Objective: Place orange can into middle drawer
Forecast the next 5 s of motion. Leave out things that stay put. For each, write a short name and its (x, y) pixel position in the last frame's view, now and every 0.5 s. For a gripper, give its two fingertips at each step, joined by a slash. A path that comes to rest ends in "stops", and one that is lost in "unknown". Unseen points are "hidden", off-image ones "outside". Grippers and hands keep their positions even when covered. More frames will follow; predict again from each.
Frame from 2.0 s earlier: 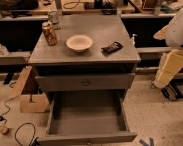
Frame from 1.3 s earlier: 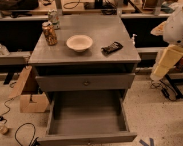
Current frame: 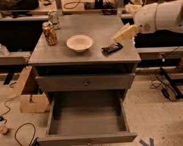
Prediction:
robot gripper: (113, 40)/(126, 7) (99, 36)/(113, 6) (86, 32)/(100, 4) (72, 30)/(87, 6) (57, 33)/(72, 12) (44, 34)/(60, 17) (38, 31)/(51, 19) (38, 29)/(45, 22) (39, 29)/(42, 24) stops

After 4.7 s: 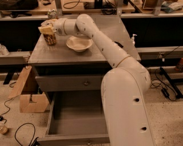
orange can: (49, 33) (49, 33) (49, 33) (49, 33) (48, 34) (48, 34) (46, 31) (43, 28) (48, 37) (56, 49) (63, 62)
robot gripper: (39, 29)/(42, 24) (39, 29)/(42, 24) (39, 29)/(42, 24) (39, 29)/(42, 24) (39, 29)/(42, 24) (38, 29)/(41, 24) (34, 27)/(38, 21) (29, 27)/(33, 18) (33, 36)/(39, 25) (43, 50)/(49, 37) (52, 64)/(59, 49)

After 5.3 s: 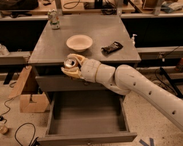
orange can: (72, 68) (71, 76) (71, 86) (70, 97) (73, 104) (76, 107) (79, 110) (78, 112) stops
robot gripper: (62, 69)/(68, 56) (61, 77)/(67, 64) (61, 87)/(67, 75) (61, 99)/(66, 87) (65, 106)/(69, 96) (69, 108)/(73, 99) (72, 111)/(76, 102) (72, 113)/(75, 104) (71, 113)/(75, 104) (71, 114)/(76, 103) (70, 118)/(78, 101)

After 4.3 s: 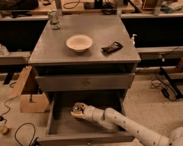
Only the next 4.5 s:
robot gripper: (71, 113)/(75, 104) (71, 117)/(77, 102) (70, 121)/(80, 100) (70, 125)/(82, 100) (71, 130)/(85, 104) (71, 138)/(86, 108) (72, 139)/(88, 108) (78, 135)/(94, 103) (94, 128)/(112, 94) (111, 120)/(131, 84)

